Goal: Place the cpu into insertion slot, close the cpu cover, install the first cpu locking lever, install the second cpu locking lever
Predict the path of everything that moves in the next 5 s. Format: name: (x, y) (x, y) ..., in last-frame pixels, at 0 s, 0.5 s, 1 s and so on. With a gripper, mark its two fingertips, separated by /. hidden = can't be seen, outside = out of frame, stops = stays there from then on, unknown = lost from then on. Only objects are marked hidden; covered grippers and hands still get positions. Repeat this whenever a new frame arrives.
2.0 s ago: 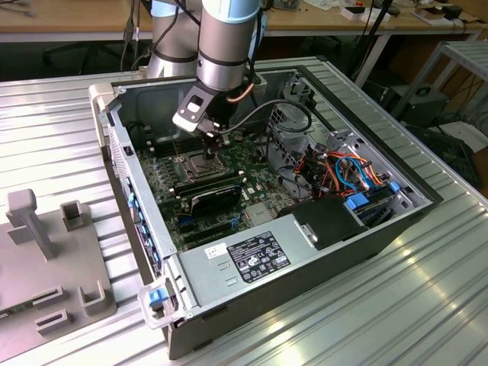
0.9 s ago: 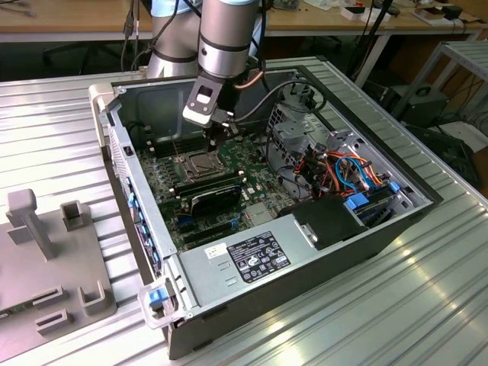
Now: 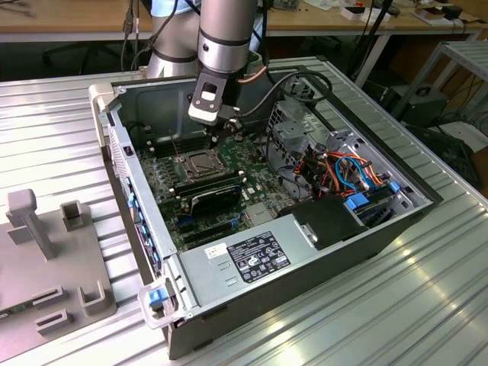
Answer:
gripper: (212, 150)/(212, 150) (206, 151)/(205, 151) (206, 153)/(206, 153) (206, 154)/(206, 154) (206, 154)/(205, 154) (206, 154)/(205, 154) (206, 154)/(205, 154) (206, 154)/(205, 154) (205, 154)/(205, 154) (205, 154)/(205, 154) (200, 155)/(200, 155)

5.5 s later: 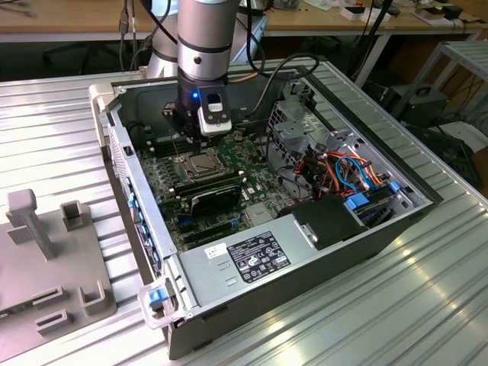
gripper: (199, 155)/(198, 155) (198, 156)/(198, 155) (192, 157)/(192, 157) (189, 156)/(188, 156) (188, 155)/(188, 155) (188, 155)/(187, 155) (186, 155)/(186, 155) (184, 152)/(184, 152) (179, 153)/(179, 153) (176, 154)/(176, 154) (173, 154)/(173, 154)

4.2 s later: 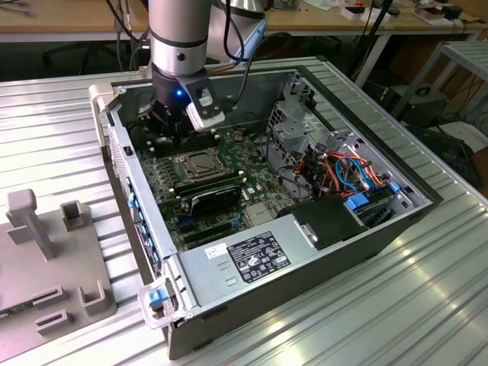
metal cpu locking lever: (175, 146) (175, 146) (175, 146) (175, 146) (175, 146) (176, 146) (180, 145) (185, 145) (190, 146) stops
gripper: (178, 153)/(178, 153) (174, 154)/(174, 154) (173, 154)/(172, 154) (172, 152)/(171, 153) (170, 150)/(170, 150) (169, 147)/(168, 147) (175, 146)/(175, 146) (185, 144)/(185, 144) (192, 143)/(192, 143) stops

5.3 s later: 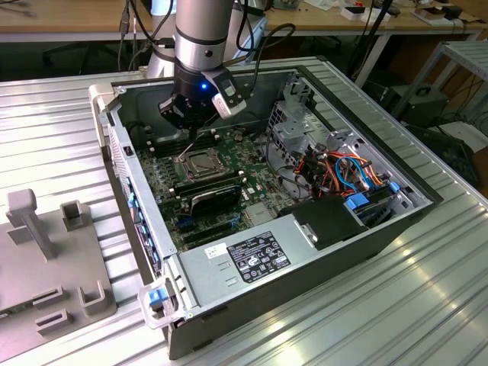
gripper: (193, 143)/(192, 143) (193, 143)/(192, 143) (195, 144)/(195, 144) (198, 146)/(198, 146) (201, 148)/(201, 148) (203, 149)/(202, 149) stops

